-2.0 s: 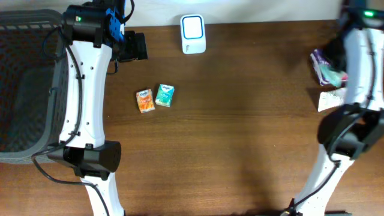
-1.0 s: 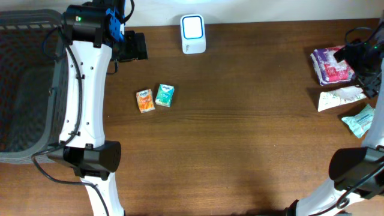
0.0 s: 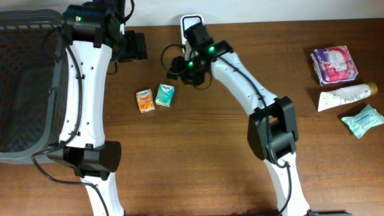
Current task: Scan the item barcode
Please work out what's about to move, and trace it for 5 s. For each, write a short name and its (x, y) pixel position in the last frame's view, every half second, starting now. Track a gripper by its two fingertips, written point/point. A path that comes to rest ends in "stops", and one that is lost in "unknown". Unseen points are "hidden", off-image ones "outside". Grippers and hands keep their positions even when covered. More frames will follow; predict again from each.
small teal tissue pack: (164, 95) (164, 95) (187, 103) (223, 104) (225, 105) (223, 105) (222, 105) (221, 105) (210, 107) (217, 56) (206, 55)
robot's right gripper: (167, 78)/(180, 82) (165, 91)/(176, 94) (194, 103)/(194, 103) (218, 95)/(230, 96) (219, 103)/(225, 104) (206, 96)/(206, 96) (224, 104)/(231, 107) (219, 102)/(232, 102) (214, 107)/(214, 107) (219, 57)/(219, 57) (206, 55)/(206, 55)

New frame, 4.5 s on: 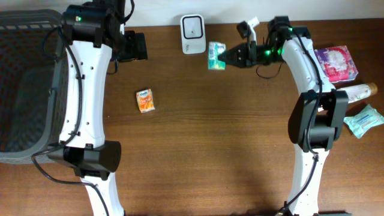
small teal tissue pack: (217, 56) (206, 55) hidden hidden hidden (349, 70) (340, 116) (337, 118) stops
small orange tissue pack: (145, 101) (145, 101) (145, 101) (145, 101) (145, 101) (145, 101) (145, 101) (145, 101) (145, 101) (154, 101) (178, 102)
robot's left gripper: (104, 58)/(139, 53) (104, 58)/(139, 53) (104, 58)/(139, 53) (104, 58)/(139, 53) (104, 58)/(139, 53) (104, 58)/(139, 53) (104, 58)/(139, 53) (104, 58)/(139, 53) (113, 57)/(147, 51) (148, 94)/(164, 92) (145, 103)/(155, 102)
robot's right gripper: (219, 57)/(219, 57) (206, 55)/(206, 55) (204, 69)/(204, 69) (204, 14)/(204, 14) (200, 18)/(200, 18) (354, 69)/(354, 69) (349, 107)/(355, 114) (293, 74)/(305, 85) (274, 61)/(296, 78) stops

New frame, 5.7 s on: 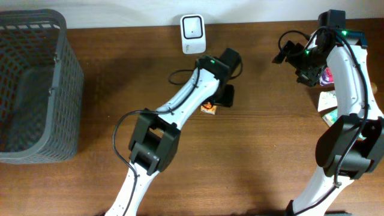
small orange tissue pack: (210, 103) (210, 103) (210, 98) (210, 88) (209, 77) (210, 54) (209, 48) (206, 37) hidden hidden hidden
robot's left gripper: (209, 102)/(227, 104) (122, 64)/(152, 59) (117, 63)/(148, 59) stops
robot's right gripper: (274, 61)/(296, 78) (275, 57)/(295, 74) (218, 95)/(228, 100) (209, 102)/(215, 105) (213, 82)/(213, 82) (214, 54)/(214, 54) (213, 54)/(213, 54) (217, 65)/(217, 65) (208, 23)/(208, 23) (198, 3)/(198, 3) (199, 21)/(199, 21)

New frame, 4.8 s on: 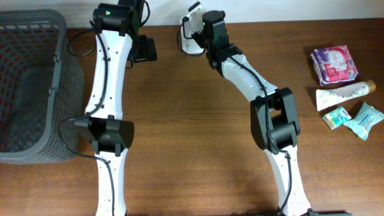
robot's right gripper: (202, 19)/(202, 19) (197, 22)/(197, 22) (296, 21)/(296, 21) (373, 98)/(374, 99) (364, 77)/(372, 86) (305, 115)/(340, 129) (298, 134)/(333, 148) (282, 135)/(314, 135) (273, 130)/(306, 123) (272, 128)/(305, 123) (267, 132)/(298, 128)

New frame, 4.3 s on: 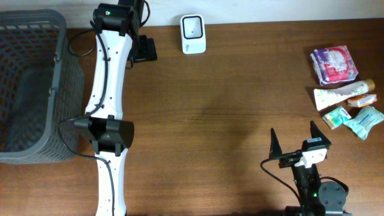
robot's left gripper: (117, 63)/(148, 59) (117, 63)/(148, 59) (117, 63)/(148, 59) (117, 63)/(148, 58) (123, 64)/(153, 59) (121, 112)/(156, 114) (110, 137)/(143, 138) (89, 133)/(123, 130) (88, 140)/(121, 136) stops
robot's right gripper: (274, 129)/(308, 122) (267, 133)/(297, 128) stops

